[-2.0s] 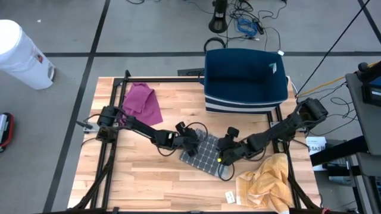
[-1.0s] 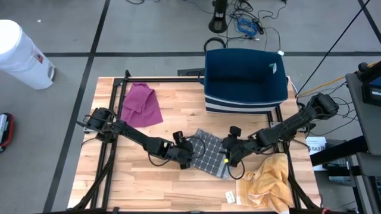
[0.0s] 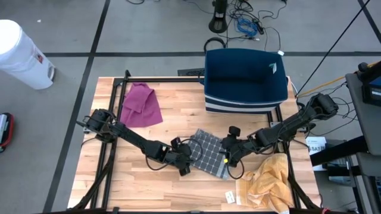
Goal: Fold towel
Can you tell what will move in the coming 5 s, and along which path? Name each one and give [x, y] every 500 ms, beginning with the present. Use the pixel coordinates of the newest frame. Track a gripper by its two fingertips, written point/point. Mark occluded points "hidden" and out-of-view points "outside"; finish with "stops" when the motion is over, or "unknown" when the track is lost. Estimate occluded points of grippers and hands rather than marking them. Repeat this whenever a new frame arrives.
gray checked towel: [208, 153] [208, 153] [209, 153] [209, 153] [207, 152] [196, 138] [188, 128] [187, 127] [186, 127] stops
robot's left gripper: [190, 151]/[193, 160] [191, 150]/[194, 159] [195, 146]/[198, 154] [195, 145]/[198, 153] [192, 143]/[195, 151] [181, 121]/[185, 128] [178, 113]/[184, 120] [180, 130]/[184, 138] [172, 121]/[177, 128] [179, 132]/[183, 140] [175, 127]/[179, 135]
robot's right gripper: [219, 152]/[220, 144] [219, 152]/[220, 144] [226, 160]/[226, 152] [226, 161]/[226, 152] [226, 167]/[225, 159] [207, 162]/[206, 154] [199, 152]/[199, 144] [201, 139]/[202, 132] [194, 139]/[195, 132] [201, 142]/[202, 134] [196, 141]/[197, 134]

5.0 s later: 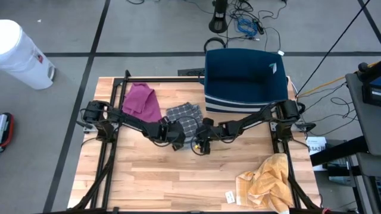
gray checked towel: [185, 125] [185, 118] stops
magenta towel: [141, 107] [141, 107] [141, 107] [141, 107] [141, 107] [141, 107] [141, 108] [142, 109] [156, 114] [163, 118] [167, 122]
robot's left gripper: [175, 127]/[179, 135] [168, 116]/[173, 123] [168, 115]/[172, 122] [168, 111]/[173, 118] [153, 110]/[160, 116] [154, 114]/[161, 118] [157, 118]/[159, 120] [160, 120]/[160, 120] [168, 113]/[168, 113] [166, 110]/[166, 110] [166, 105]/[166, 105]
robot's right gripper: [196, 141]/[197, 134] [186, 134]/[187, 127] [188, 134]/[189, 127] [186, 135]/[187, 127] [192, 142]/[192, 134] [196, 149]/[196, 141] [196, 149]/[196, 141] [196, 151]/[196, 143] [191, 152]/[191, 143] [184, 157]/[184, 148] [173, 151]/[174, 143]

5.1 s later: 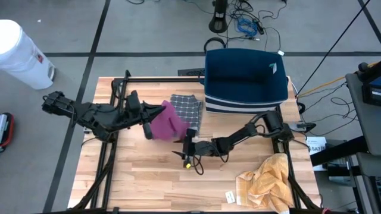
magenta towel: [167, 123] [166, 124] [167, 127] [166, 129] [166, 132] [170, 140] [185, 135] [193, 106] [195, 118] [192, 132] [189, 139]
robot's left gripper: [166, 105]/[166, 105] [166, 104]/[166, 104] [164, 110]/[164, 110] [163, 113]/[163, 113] [163, 112]/[163, 112] [160, 105]/[160, 105] [162, 102]/[162, 102] [163, 72]/[163, 72] [171, 108]/[171, 108] [168, 134]/[168, 134] [164, 153]/[164, 153]
robot's right gripper: [172, 150]/[173, 141] [173, 145]/[175, 137] [177, 142]/[180, 135] [177, 144]/[179, 137] [175, 147]/[176, 145] [187, 181]/[187, 181] [212, 149]/[212, 149] [223, 95]/[223, 95] [231, 130]/[231, 130] [227, 163]/[227, 163] [221, 172]/[221, 172]

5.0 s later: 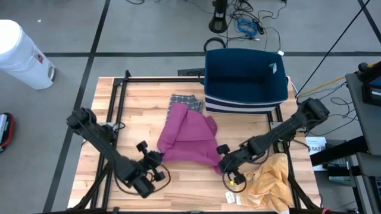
magenta towel: [189, 139] [188, 141] [187, 144] [186, 146] [185, 148] [186, 148] [187, 145] [191, 143] [197, 140] [201, 159] [201, 178]
robot's left gripper: [164, 153]/[164, 153] [154, 163]/[158, 169] [152, 173]/[154, 180] [150, 178]/[150, 186] [153, 175]/[153, 183] [154, 177]/[154, 179] [152, 174]/[152, 174] [164, 158]/[164, 158] [162, 130]/[162, 130] [147, 149]/[147, 149] [136, 166]/[136, 166]
robot's right gripper: [221, 172]/[221, 172] [224, 174]/[224, 174] [226, 177]/[226, 177] [224, 177]/[224, 177] [224, 177]/[224, 177] [224, 177]/[224, 177] [234, 173]/[234, 173] [230, 157]/[230, 157] [236, 126]/[236, 126] [254, 158]/[254, 158] [256, 160]/[256, 160]

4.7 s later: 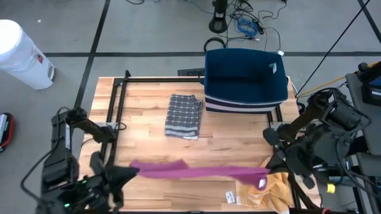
magenta towel: [201, 172] [201, 182] [201, 175] [198, 170] [195, 164] [192, 159] [192, 162] [192, 165] [192, 168] stops
robot's left gripper: [141, 168]/[141, 168] [147, 158]/[147, 158] [161, 133]/[161, 133] [160, 121]/[160, 121] [159, 118]/[159, 118] [159, 124]/[159, 124] [160, 133]/[160, 133] [155, 146]/[155, 146] [153, 155]/[153, 155] [153, 161]/[153, 161] [153, 163]/[153, 163]
robot's right gripper: [262, 174]/[262, 174] [251, 150]/[251, 150] [239, 143]/[239, 143] [235, 129]/[235, 129] [233, 125]/[233, 125] [232, 131]/[232, 131] [232, 137]/[232, 137] [235, 150]/[235, 150] [237, 161]/[237, 161] [237, 170]/[237, 170] [237, 174]/[237, 174]

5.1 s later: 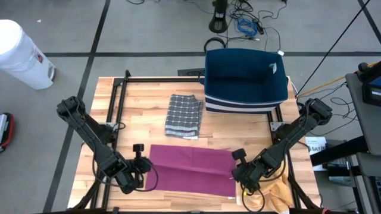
robot's left gripper: [152, 164]/[152, 164] [153, 169]/[153, 169] [152, 169]/[152, 169] [151, 173]/[151, 175] [151, 173]/[150, 178] [155, 159]/[156, 164] [152, 169]/[153, 175] [151, 175]/[152, 181] [153, 171]/[154, 177] [158, 170]/[158, 175] [156, 169]/[156, 174]
robot's right gripper: [236, 175]/[236, 175] [237, 183]/[237, 182] [239, 191]/[235, 184] [236, 187]/[232, 180] [233, 178]/[230, 171] [228, 175]/[225, 168] [213, 167]/[210, 160] [202, 159]/[199, 152] [210, 167]/[207, 161] [213, 182]/[209, 176] [217, 189]/[213, 183]

